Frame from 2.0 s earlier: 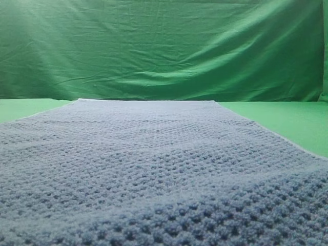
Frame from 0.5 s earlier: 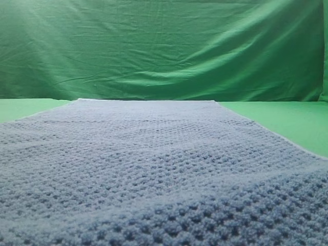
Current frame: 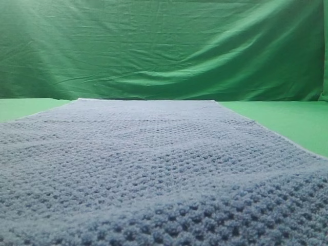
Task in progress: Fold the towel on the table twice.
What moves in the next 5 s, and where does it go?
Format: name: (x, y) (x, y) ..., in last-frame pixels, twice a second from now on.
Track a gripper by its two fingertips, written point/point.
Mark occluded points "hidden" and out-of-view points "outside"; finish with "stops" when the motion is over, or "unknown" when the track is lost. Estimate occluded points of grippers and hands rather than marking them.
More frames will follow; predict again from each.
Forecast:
blue textured towel: (160, 172) (160, 172) (160, 172) (160, 172) (160, 172) (160, 172) (160, 172) (160, 172) (160, 172) (159, 153) (155, 93)
left gripper: outside outside outside outside outside (4, 95)/(12, 94) (1, 113)/(30, 112) (4, 122)/(38, 122) (15, 119)/(34, 121) (30, 94)/(37, 95) (39, 63)/(46, 64)
right gripper: outside outside outside outside (280, 62)/(289, 64) (239, 101)/(247, 102) (223, 113)/(258, 115) (217, 120)/(260, 122) (227, 121)/(250, 121) (229, 88)/(236, 87) (225, 49)/(231, 47)

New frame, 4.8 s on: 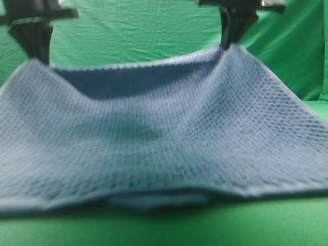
blue textured towel: (159, 131) (151, 55) (154, 54) (156, 53) (154, 52) (159, 58) (161, 61) (163, 69) (165, 86) (165, 104) (164, 112)
left gripper: (39, 63)/(46, 64) outside outside outside outside outside outside outside (22, 58)/(28, 58) (37, 68)/(42, 68) (53, 89)/(58, 89)
right gripper: (225, 49)/(231, 47) outside outside outside outside outside outside outside (276, 40)/(283, 42) (264, 55)/(270, 56) (245, 80)/(251, 80)

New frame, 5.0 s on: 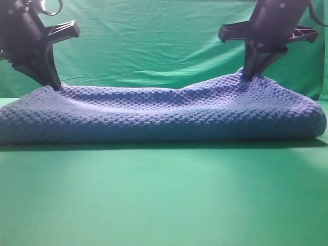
blue textured towel: (164, 112) (163, 118) stops
left gripper: (53, 89)/(58, 89) (38, 85)/(69, 78) (34, 21)/(68, 9) outside outside outside outside outside outside outside outside
right gripper: (245, 80)/(251, 80) (238, 58)/(275, 57) outside outside outside outside outside outside outside outside outside

